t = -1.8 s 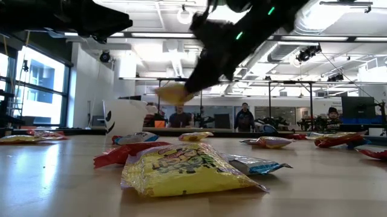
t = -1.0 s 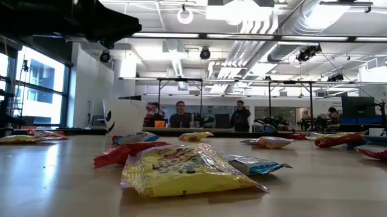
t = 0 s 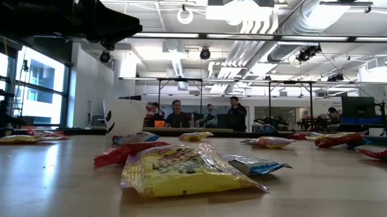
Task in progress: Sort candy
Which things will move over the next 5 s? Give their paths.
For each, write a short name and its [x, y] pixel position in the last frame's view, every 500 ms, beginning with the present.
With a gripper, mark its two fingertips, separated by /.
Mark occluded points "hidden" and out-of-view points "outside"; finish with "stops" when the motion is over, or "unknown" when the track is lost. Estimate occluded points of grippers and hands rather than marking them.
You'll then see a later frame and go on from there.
robot's left gripper: [142, 27]/[139, 22] [142, 27]/[139, 23] [142, 28]/[139, 23] [142, 28]/[139, 23] [144, 32]/[141, 28] [153, 40]/[153, 39] [154, 45]/[154, 44] [154, 45]/[154, 45] [154, 45]/[154, 45] [154, 47]/[153, 47] [153, 51]/[153, 50]
robot's right gripper: outside outside outside outside outside outside [327, 110]/[328, 109] [309, 136]/[315, 133] [309, 143]/[313, 141] [303, 127]/[305, 126] [322, 141]/[323, 133]

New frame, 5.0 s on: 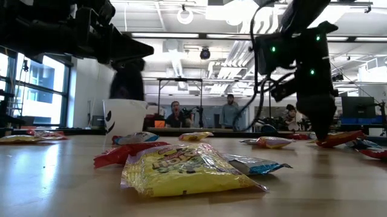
yellow candy packet: [334, 137] [322, 133] [321, 114] [357, 69] hidden hidden hidden hidden hidden hidden hidden
robot's left gripper: [153, 51]/[153, 50] [153, 52]/[153, 51] [153, 52]/[153, 51] [153, 52]/[153, 51] [153, 52]/[153, 51] [153, 52]/[153, 51] [153, 52]/[153, 51] [153, 60]/[153, 59] [150, 73]/[150, 73] [139, 101]/[137, 101] [137, 143]/[116, 150]
robot's right gripper: [322, 141]/[323, 133] [321, 140]/[321, 139] [301, 114]/[301, 114] outside outside outside outside [383, 10]/[382, 11] [258, 104]/[258, 104] [223, 113]/[223, 113] [226, 117]/[226, 117]

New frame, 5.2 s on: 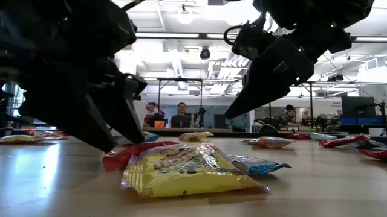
red Skittles packet: [138, 155] [139, 153] [145, 148] [148, 103] [145, 71] [133, 76] hidden hidden hidden hidden hidden
robot's left gripper: [140, 142]/[112, 149] [146, 148]/[124, 154] [136, 155]/[129, 158] [140, 102]/[140, 102] [137, 69]/[137, 69] [127, 74]/[127, 74] [122, 94]/[122, 94] [123, 94]/[124, 96] [136, 87]/[138, 89] [132, 94]/[127, 95] [142, 119]/[135, 122]
robot's right gripper: [226, 117]/[226, 117] [225, 116]/[225, 116] [225, 116]/[225, 116] [225, 116]/[225, 116] [225, 116]/[225, 116] [225, 116]/[225, 116] [225, 116]/[225, 116] [225, 116]/[225, 116] [224, 111]/[224, 112] [229, 115]/[228, 115] [288, 140]/[284, 141]

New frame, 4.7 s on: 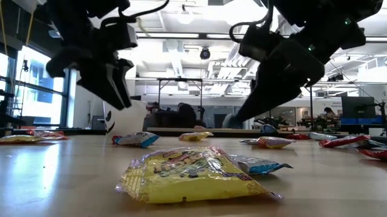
white and blue Hershey's bar: hidden hidden hidden hidden hidden [337, 115] [336, 139] [319, 151] [289, 133] [235, 108] [193, 78]
robot's left gripper: [129, 107]/[123, 109] [158, 110]/[153, 113] [160, 104]/[156, 107] [157, 108]/[153, 110] [160, 98]/[157, 99] [160, 90]/[158, 91] [160, 92]/[157, 91] [159, 92]/[156, 92] [158, 86]/[153, 87] [170, 59]/[159, 64] [174, 53]/[161, 54]
robot's right gripper: [237, 122]/[236, 123] [351, 113]/[340, 116] outside outside outside [322, 106]/[322, 106] [324, 110]/[321, 111] [351, 154]/[327, 145] [313, 151]/[312, 150] [247, 123]/[247, 123] [208, 90]/[208, 90]

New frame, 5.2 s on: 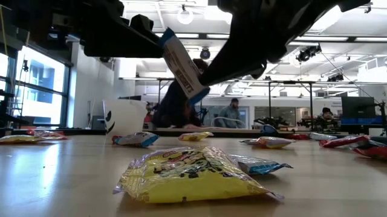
white and blue Hershey's bar: [183, 66] [175, 63] [130, 44] [50, 8] hidden hidden hidden hidden hidden hidden hidden
robot's left gripper: [174, 53]/[161, 53] [173, 41]/[168, 40] [143, 12]/[143, 12] outside outside outside outside [68, 28]/[68, 28] [112, 91]/[112, 91] [147, 77]/[147, 77] [152, 81]/[152, 81]
robot's right gripper: [201, 82]/[201, 82] [194, 75]/[194, 75] [190, 69]/[192, 75] [192, 79]/[193, 80] [198, 86]/[198, 86] [199, 88]/[199, 88] [204, 93]/[204, 93] [214, 107]/[214, 107] [214, 124]/[214, 124] [285, 100]/[285, 100] [339, 136]/[335, 128]

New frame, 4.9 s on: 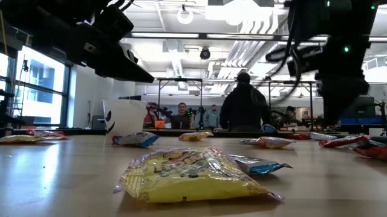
red Skittles packet: [343, 142] [341, 140] [331, 133] [293, 108] [250, 79] [215, 55] [208, 51] [175, 53] [135, 66] [129, 89] hidden
robot's left gripper: [152, 80]/[152, 80] [151, 82]/[151, 82] [151, 83]/[151, 83] [164, 66]/[164, 66] [185, 66]/[183, 65] [205, 61]/[205, 62] [207, 58]/[206, 58] [169, 54]/[169, 54] [128, 63]/[128, 63] [124, 89]/[124, 90] [125, 90]/[127, 91]
robot's right gripper: [329, 126]/[328, 122] [361, 147]/[348, 129] [349, 135]/[349, 134] [292, 103]/[292, 103] [234, 71]/[234, 71] [227, 61]/[227, 61] [223, 57]/[224, 57] [229, 65]/[232, 64] [234, 70]/[235, 70] [235, 71]/[235, 71] [233, 77]/[233, 77]

